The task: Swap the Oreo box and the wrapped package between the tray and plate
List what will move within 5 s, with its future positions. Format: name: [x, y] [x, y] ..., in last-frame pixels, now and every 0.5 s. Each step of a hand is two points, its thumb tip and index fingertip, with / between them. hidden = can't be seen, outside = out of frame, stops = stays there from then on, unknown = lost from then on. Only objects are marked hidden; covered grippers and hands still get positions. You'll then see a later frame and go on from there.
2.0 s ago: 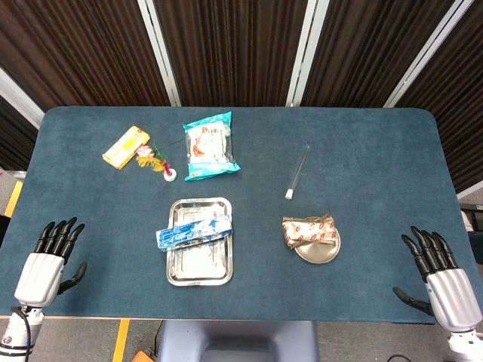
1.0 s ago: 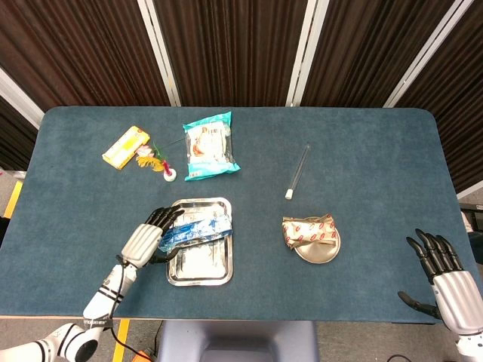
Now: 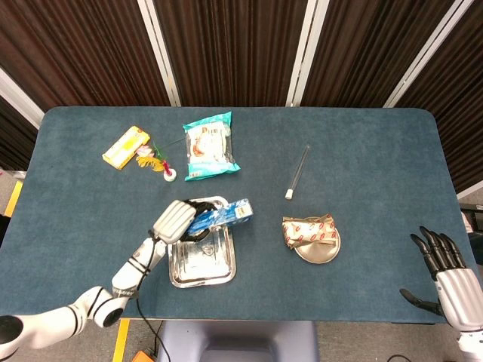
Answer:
blue Oreo box: [217, 217] [251, 189] [256, 188] stops
gold and red wrapped package: [309, 231] [309, 231] [309, 231] [309, 231] [309, 231] [308, 232] [303, 241] [284, 262] [276, 271] stops
left robot hand: [208, 231]/[216, 207] [242, 201]/[251, 179] [260, 195]/[263, 164] [235, 205]/[246, 171] [174, 254]/[183, 215] [118, 260]/[122, 221] [114, 259]/[116, 219] [111, 258]/[111, 219] [112, 256]/[113, 216] [106, 243]/[104, 203] [96, 234]/[93, 194]
right robot hand: [401, 290]/[411, 235] [402, 277]/[412, 221] [398, 275]/[405, 220] [380, 278]/[382, 224] [338, 262]/[329, 213] [310, 249]/[303, 214] [305, 250]/[298, 220] [290, 261]/[272, 234] [295, 244]/[282, 197] [283, 202]/[273, 154] [270, 202]/[263, 167]

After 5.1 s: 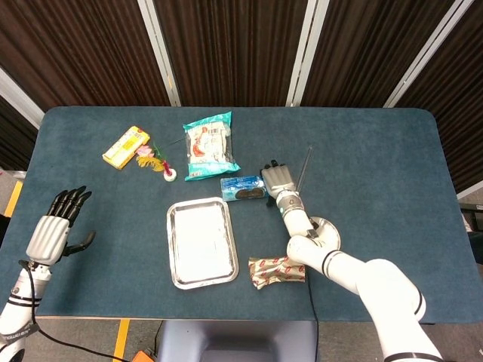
blue Oreo box: [256, 186] [251, 182] [296, 210] [323, 234] [320, 237] [320, 237] [320, 237] [321, 236] stops
gold and red wrapped package: [276, 271] [276, 271] [276, 271] [276, 271] [276, 271] [276, 271] [276, 271] [278, 270] [281, 269] [281, 268] [245, 245]
left robot hand: [94, 232]/[91, 193] [96, 236]/[94, 198] [109, 251]/[112, 213] [117, 257]/[121, 219] [117, 259]/[120, 220] [145, 280]/[154, 241] [197, 300]/[213, 262] [243, 294]/[261, 259] [258, 283]/[273, 253] [258, 281]/[266, 260] [218, 262]/[227, 242]
right robot hand: [268, 204]/[261, 172] [264, 196]/[258, 167] [309, 225]/[304, 193] [336, 246]/[328, 216] [334, 251]/[321, 212] [366, 262]/[363, 212] [404, 278]/[416, 222] [417, 285]/[432, 227] [418, 283]/[433, 224] [415, 282]/[428, 224] [410, 285]/[421, 227]

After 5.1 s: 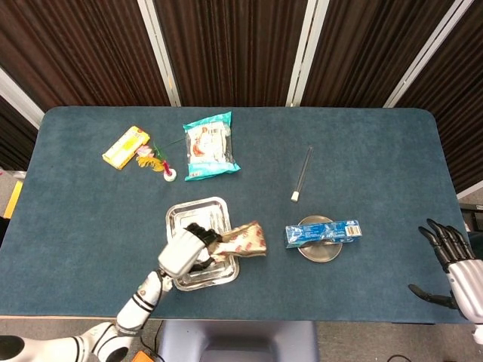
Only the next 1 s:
gold and red wrapped package: [239, 242] [201, 232] [194, 232]
left robot hand: [213, 259]/[221, 240] [180, 249]/[188, 221] [144, 260]/[150, 223]

